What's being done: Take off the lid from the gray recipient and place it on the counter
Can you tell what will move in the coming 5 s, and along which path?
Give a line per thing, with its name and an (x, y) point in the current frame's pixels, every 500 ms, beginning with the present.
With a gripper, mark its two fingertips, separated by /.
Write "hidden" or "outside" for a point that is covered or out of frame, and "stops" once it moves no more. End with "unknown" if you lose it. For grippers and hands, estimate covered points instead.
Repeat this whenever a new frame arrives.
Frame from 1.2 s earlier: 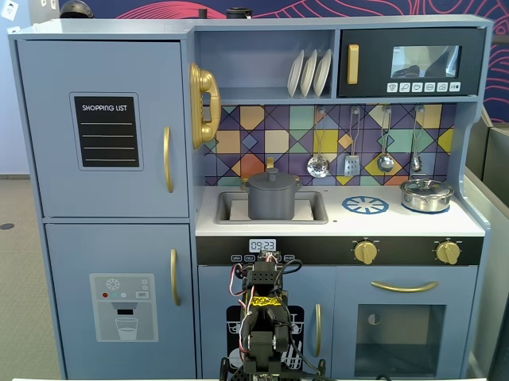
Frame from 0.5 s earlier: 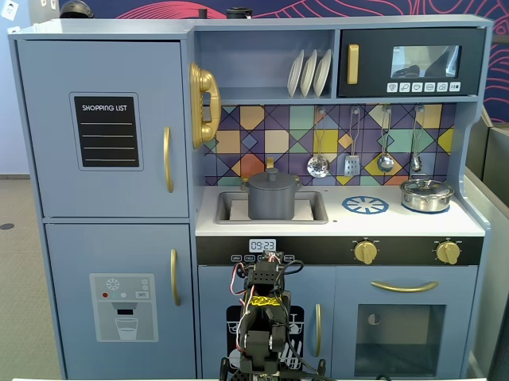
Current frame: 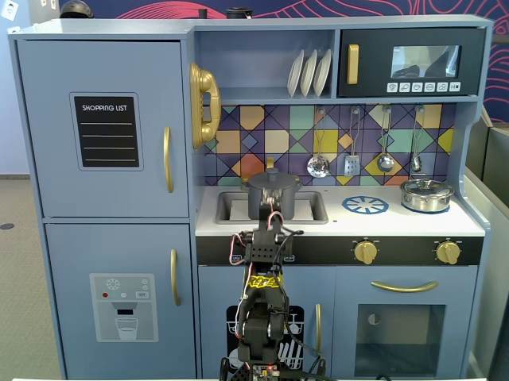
gray pot lid: (272, 179) (272, 179) (272, 179) (272, 179) (272, 179) (272, 177) (299, 164) (321, 183) (342, 202) (360, 217) (360, 217)
black robot gripper: (269, 229)/(273, 229) (268, 196)/(282, 195) (269, 175)/(288, 174) (269, 173)/(286, 172) (268, 171)/(276, 171) (268, 169)/(275, 169) (294, 156)/(301, 157) (316, 175)/(324, 175) (338, 193)/(346, 193) (355, 206)/(365, 207) (355, 200)/(370, 201)

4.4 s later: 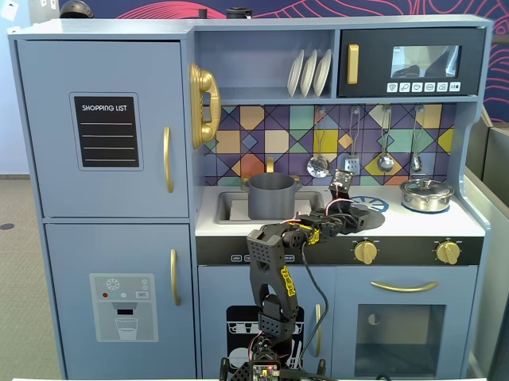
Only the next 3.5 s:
black robot gripper: (355, 207)/(363, 208) (355, 201)/(369, 202) (345, 201)/(361, 201) (294, 223)/(304, 223) (268, 258)/(272, 258) (268, 274)/(271, 274) stops

